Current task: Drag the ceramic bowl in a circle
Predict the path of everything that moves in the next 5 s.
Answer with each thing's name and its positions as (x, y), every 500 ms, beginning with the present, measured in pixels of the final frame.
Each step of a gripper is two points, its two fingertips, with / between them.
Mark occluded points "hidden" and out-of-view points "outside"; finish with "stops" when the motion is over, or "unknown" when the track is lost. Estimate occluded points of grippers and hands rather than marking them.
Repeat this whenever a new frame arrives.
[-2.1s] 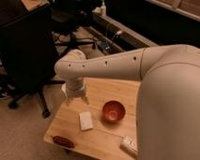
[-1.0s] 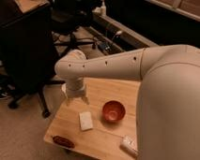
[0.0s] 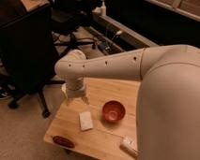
red ceramic bowl: (114, 112) (114, 112) (114, 112) (114, 112) (113, 111) (110, 108) (101, 96) (97, 87) (101, 84) (105, 92) (109, 101)
robot's right gripper: (71, 105)/(90, 103) (72, 105)/(91, 103) (85, 108)/(103, 108) (96, 113)/(114, 113) (99, 114)/(111, 113) (101, 109)/(102, 109) (92, 97)/(93, 97) (89, 89)/(90, 89) (91, 87)/(92, 86) (105, 90)/(106, 90) (112, 100)/(113, 99)

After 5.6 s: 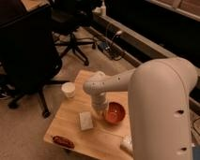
red ceramic bowl: (114, 113) (104, 104) (93, 95) (101, 94) (113, 96) (124, 103) (120, 111) (101, 111) (93, 99) (96, 92) (107, 92)
robot's right gripper: (103, 116)/(104, 116) (84, 109)/(85, 108) (81, 98)/(82, 98) (89, 91)/(90, 91) (109, 99)/(110, 99) (118, 105)/(120, 105) (111, 115)/(113, 115) (92, 115)/(93, 115) (82, 102)/(83, 102) (86, 92)/(88, 92) (102, 96)/(103, 96)

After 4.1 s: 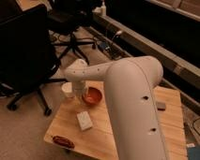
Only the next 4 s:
red ceramic bowl: (92, 96) (97, 91) (111, 93) (129, 102) (120, 111) (101, 110) (93, 104) (90, 99) (91, 97)
robot's right gripper: (83, 99)/(84, 99) (88, 92)/(90, 91) (105, 97)/(106, 97) (122, 104)/(124, 104) (114, 116)/(115, 116) (91, 116)/(92, 116) (84, 108)/(85, 108) (81, 103)/(82, 103) (82, 101)/(83, 101)

